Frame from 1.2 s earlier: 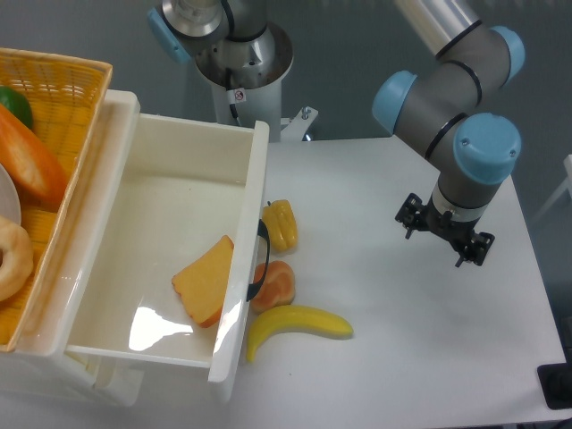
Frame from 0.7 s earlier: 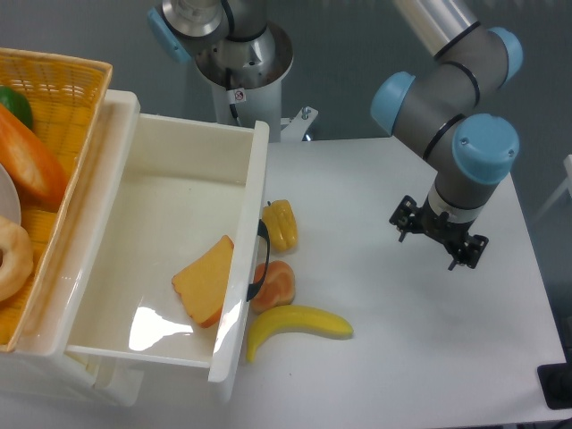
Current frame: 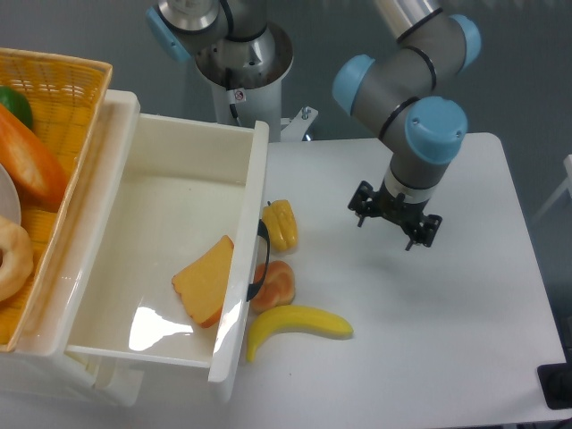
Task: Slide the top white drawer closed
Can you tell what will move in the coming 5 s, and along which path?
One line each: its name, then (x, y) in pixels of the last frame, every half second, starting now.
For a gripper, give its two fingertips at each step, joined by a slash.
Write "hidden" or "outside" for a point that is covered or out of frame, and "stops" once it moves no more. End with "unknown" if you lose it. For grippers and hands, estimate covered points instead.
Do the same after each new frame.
white drawer with black handle: (172, 250) (172, 250) (172, 250) (172, 250) (172, 250) (160, 250) (148, 248) (129, 247) (108, 245) (87, 244) (73, 243)
slice of bread: (206, 282) (206, 282) (206, 282) (206, 282) (206, 282) (196, 280) (181, 278) (154, 277) (124, 276) (94, 275) hidden
yellow wicker basket with food: (36, 183) (36, 183) (36, 183) (36, 183) (36, 183) (33, 185) (31, 186) (27, 184) (21, 183) (15, 181) (11, 180)
white drawer cabinet: (54, 250) (54, 250) (54, 250) (54, 250) (54, 250) (51, 252) (49, 253) (45, 252) (39, 251) (33, 250) (28, 249)
gripper: (411, 243)/(366, 221) (357, 232)/(349, 229) (302, 247)/(299, 246) (293, 255)/(291, 254) (280, 259)/(278, 258) (262, 259)/(260, 258) (245, 257)/(243, 256) (224, 253)/(221, 252) (189, 249)/(186, 248) (166, 252)/(164, 251) (136, 247)/(134, 246)

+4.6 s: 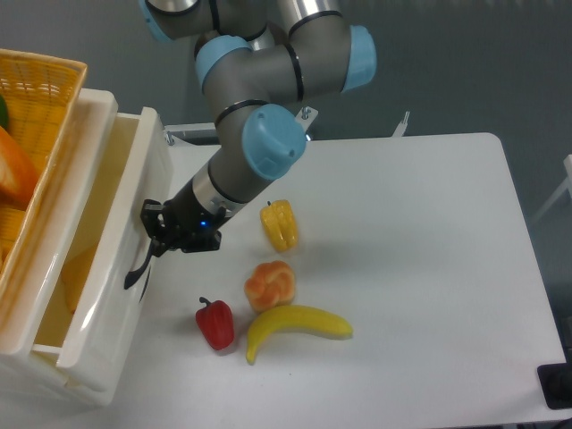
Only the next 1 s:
white drawer with black handle: (82, 244) (70, 242) (57, 240)
gripper: (160, 251)/(157, 250) (131, 247)/(128, 245) (144, 256)/(131, 250)

